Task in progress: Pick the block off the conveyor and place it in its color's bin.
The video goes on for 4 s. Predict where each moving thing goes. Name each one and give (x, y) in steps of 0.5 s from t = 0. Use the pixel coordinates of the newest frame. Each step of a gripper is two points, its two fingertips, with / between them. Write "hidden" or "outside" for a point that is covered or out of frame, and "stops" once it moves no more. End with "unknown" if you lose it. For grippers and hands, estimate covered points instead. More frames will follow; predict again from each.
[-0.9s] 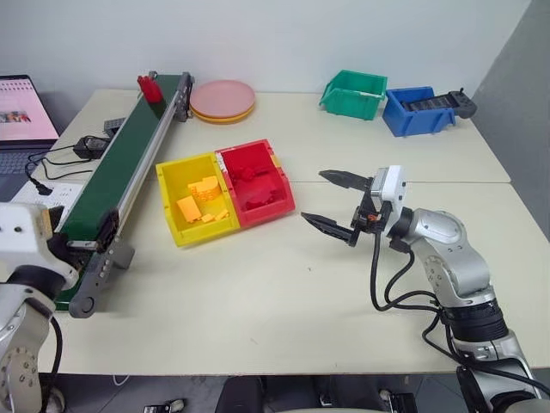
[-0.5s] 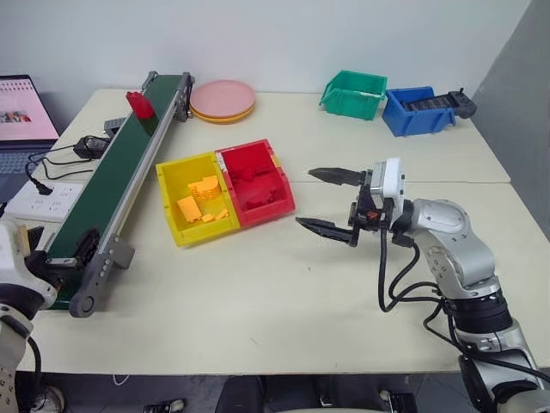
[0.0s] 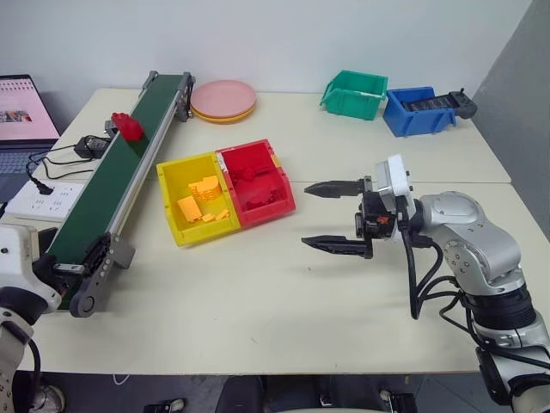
red toy block: (128, 127) (112, 151) (92, 186) (70, 225) (43, 258) (129, 203) (180, 188) (214, 188) (248, 188)
left gripper: (58, 228)/(108, 233) (53, 235)/(103, 239) (47, 238)/(95, 242) (44, 246)/(90, 247) (42, 251)/(74, 252) (139, 192)/(161, 201) (179, 170)/(203, 185) (199, 161)/(226, 180) (218, 152)/(249, 176)
right gripper: (303, 190)/(301, 239) (303, 200)/(307, 253) (298, 203)/(303, 257) (296, 205)/(300, 259) (296, 207)/(301, 261) (305, 198)/(305, 249) (316, 192)/(311, 241) (327, 188)/(317, 235) (338, 183)/(323, 229)

